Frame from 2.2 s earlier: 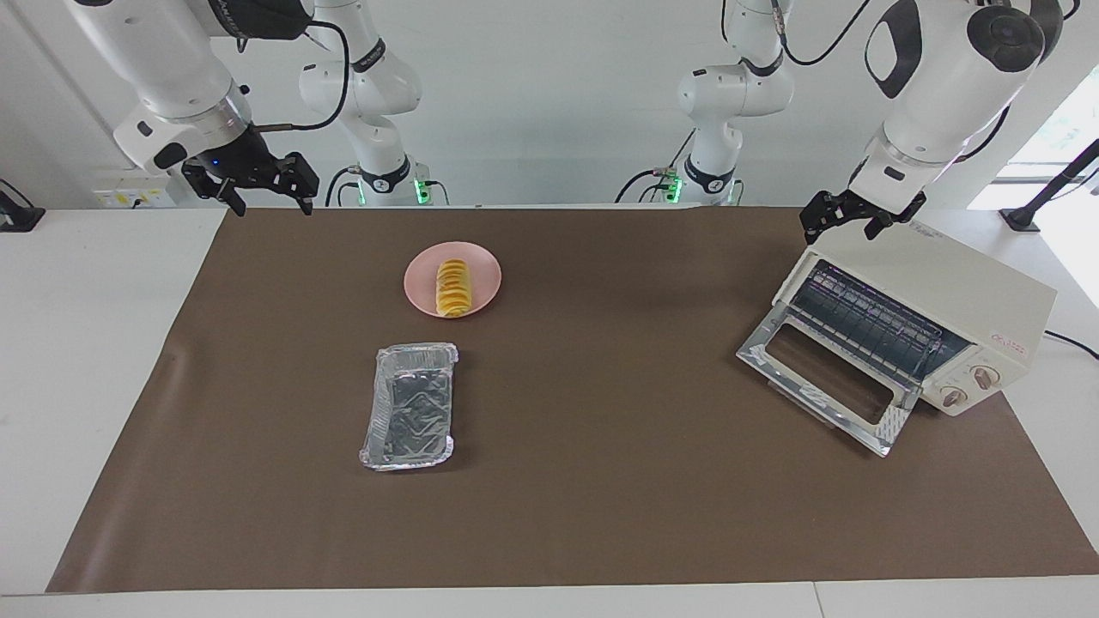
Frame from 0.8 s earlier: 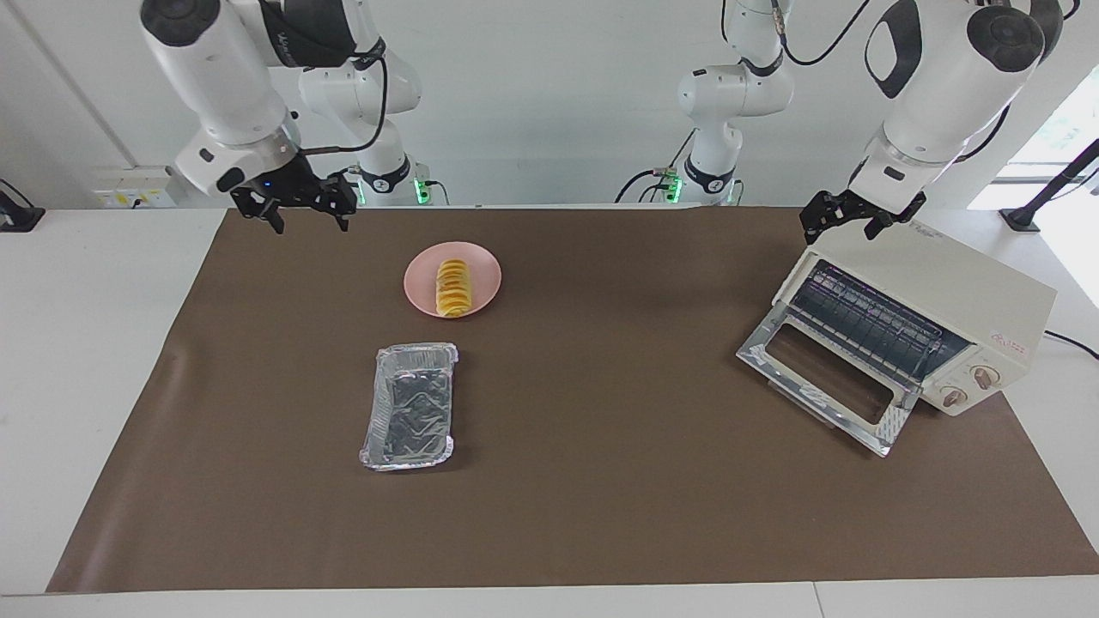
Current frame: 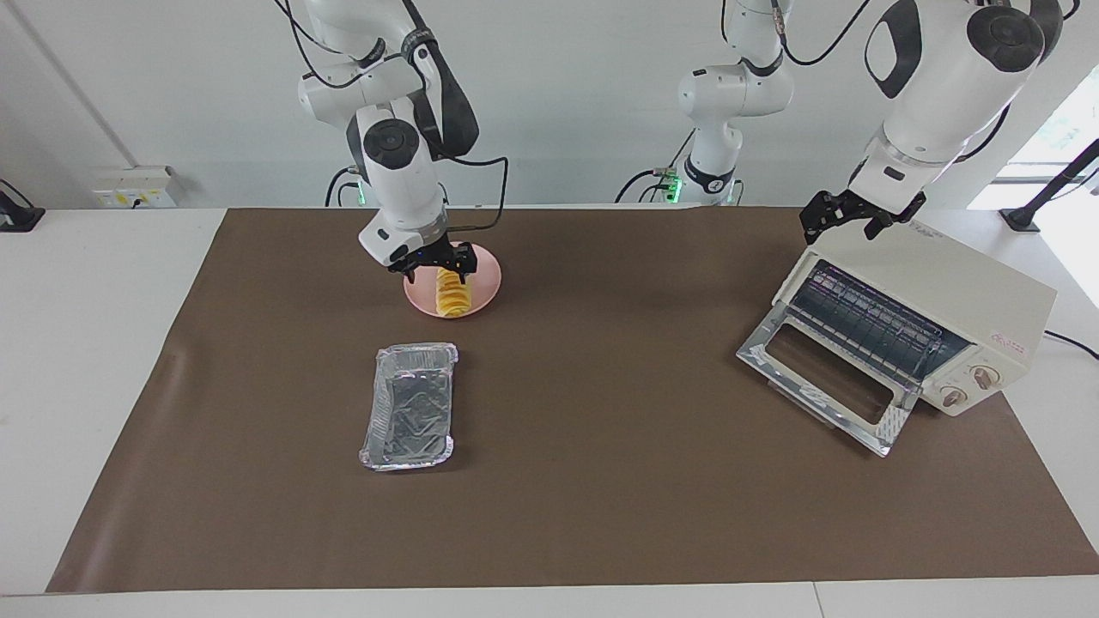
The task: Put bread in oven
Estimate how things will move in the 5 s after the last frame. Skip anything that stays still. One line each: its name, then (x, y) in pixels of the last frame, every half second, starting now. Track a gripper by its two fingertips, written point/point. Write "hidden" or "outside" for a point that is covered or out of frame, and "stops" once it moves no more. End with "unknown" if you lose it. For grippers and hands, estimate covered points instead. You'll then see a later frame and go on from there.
yellow ridged bread: (453, 287) (453, 287) (454, 287) (455, 285) (444, 288) (410, 326) (405, 370) (404, 387) (402, 396) (413, 410) (425, 419)
robot's right gripper: (414, 280)/(461, 280) (434, 288)/(477, 288) (439, 292)/(471, 292) (452, 291)/(461, 290) (446, 286)/(452, 286) (404, 327)/(411, 327) (400, 373)/(406, 373) (397, 390)/(404, 389) (394, 400)/(401, 399) (404, 417)/(411, 416) (399, 417)/(433, 414)

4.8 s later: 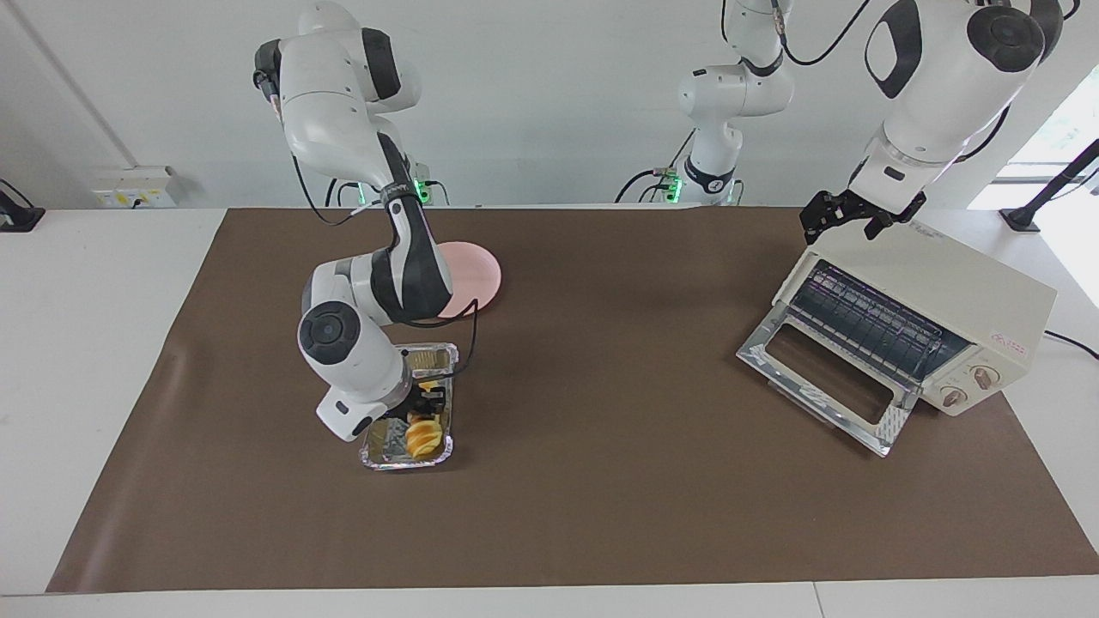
yellow ridged bread: (424, 419) (426, 419) (426, 419) (426, 419) (426, 418) (441, 409) (495, 380) (587, 350) (641, 366) stops
aluminium foil tray: (410, 405) (412, 405) (412, 405) (412, 405) (413, 405) (430, 397) (487, 367) (580, 336) (636, 352) (637, 359) (634, 362)
robot's right gripper: (406, 419)/(428, 416) (373, 402)/(424, 398) (342, 402)/(394, 400) (350, 411)/(395, 409) (374, 412)/(380, 411) (377, 407)/(378, 407) (417, 372)/(418, 372) (540, 335)/(541, 335) (600, 351)/(601, 351) (597, 361)/(598, 361) (587, 367)/(604, 366)

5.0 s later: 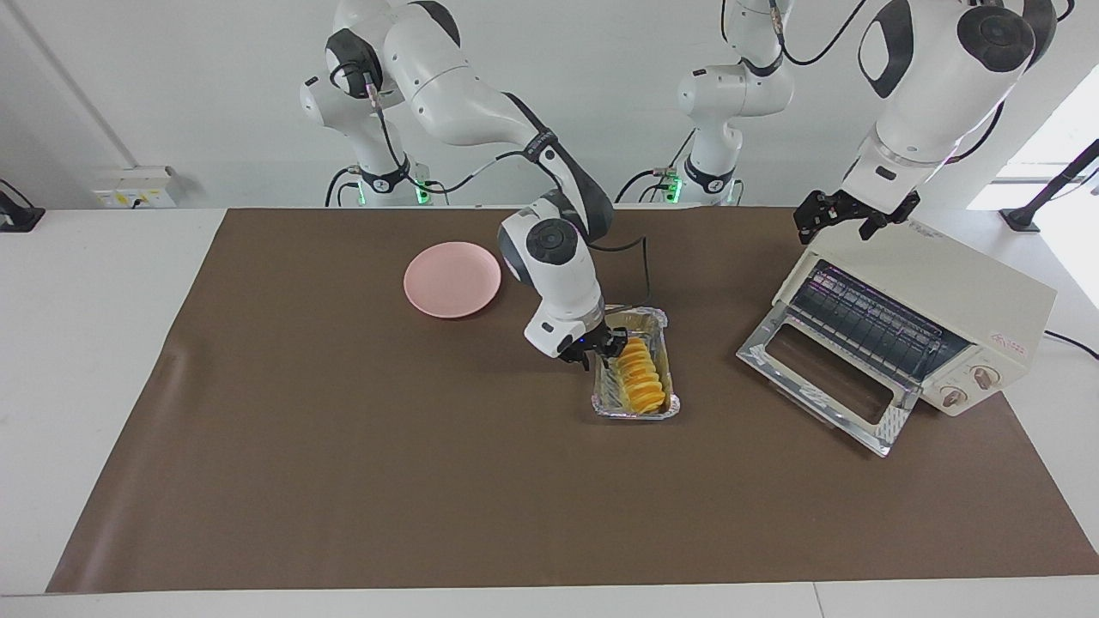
yellow ridged bread: (639, 374) (639, 374) (639, 374) (639, 374) (639, 374) (639, 374) (665, 366) (745, 359) (839, 343) (865, 330) (876, 321)
aluminium foil tray: (634, 362) (634, 362) (634, 362) (634, 362) (634, 362) (634, 362) (660, 355) (741, 350) (845, 341) (865, 329) (871, 321)
robot's left gripper: (807, 240)/(863, 235) (774, 253)/(829, 253) (660, 327)/(712, 325) (594, 365)/(644, 362) (582, 367)/(629, 364) (585, 370)/(609, 367) (617, 364)/(618, 363) (712, 373)/(713, 373) (822, 367)/(822, 366) (846, 355)/(847, 354) (854, 340)/(854, 339)
robot's right gripper: (588, 367)/(603, 366) (569, 349)/(618, 344) (426, 333)/(485, 325) (255, 308)/(319, 297) (226, 245)/(291, 236) (228, 232)/(291, 225) stops

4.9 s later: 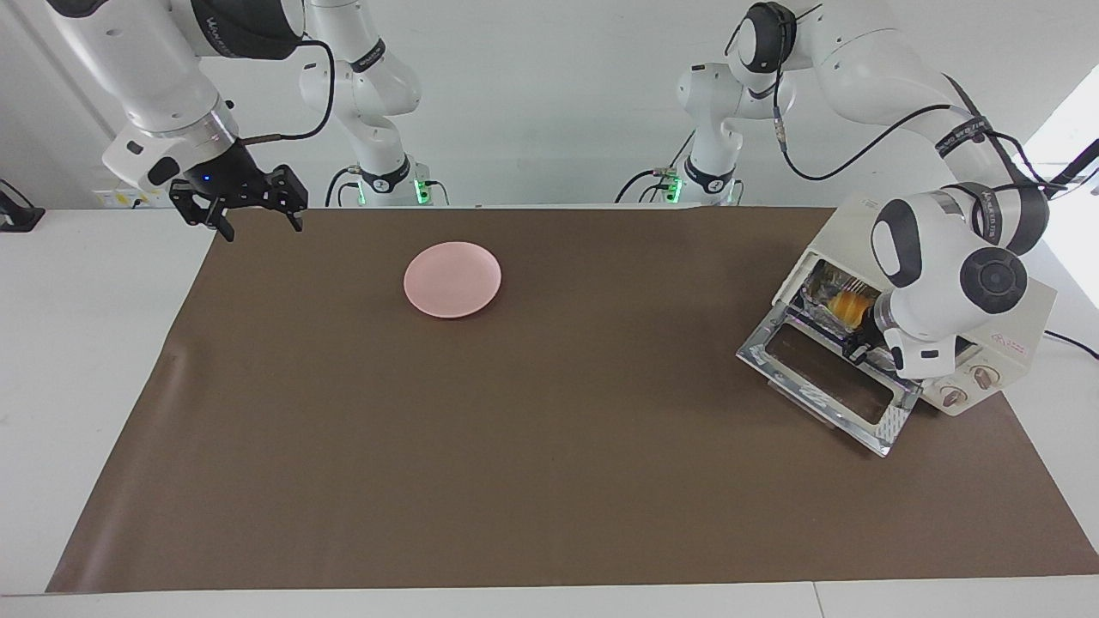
robot's left gripper: (852, 342)/(853, 341) (851, 340)/(852, 339) (849, 346)/(860, 332) (845, 361)/(881, 327) (850, 317)/(900, 293) (835, 262)/(888, 251) (826, 249)/(879, 242) (814, 236)/(867, 231) (813, 240)/(865, 235) stops

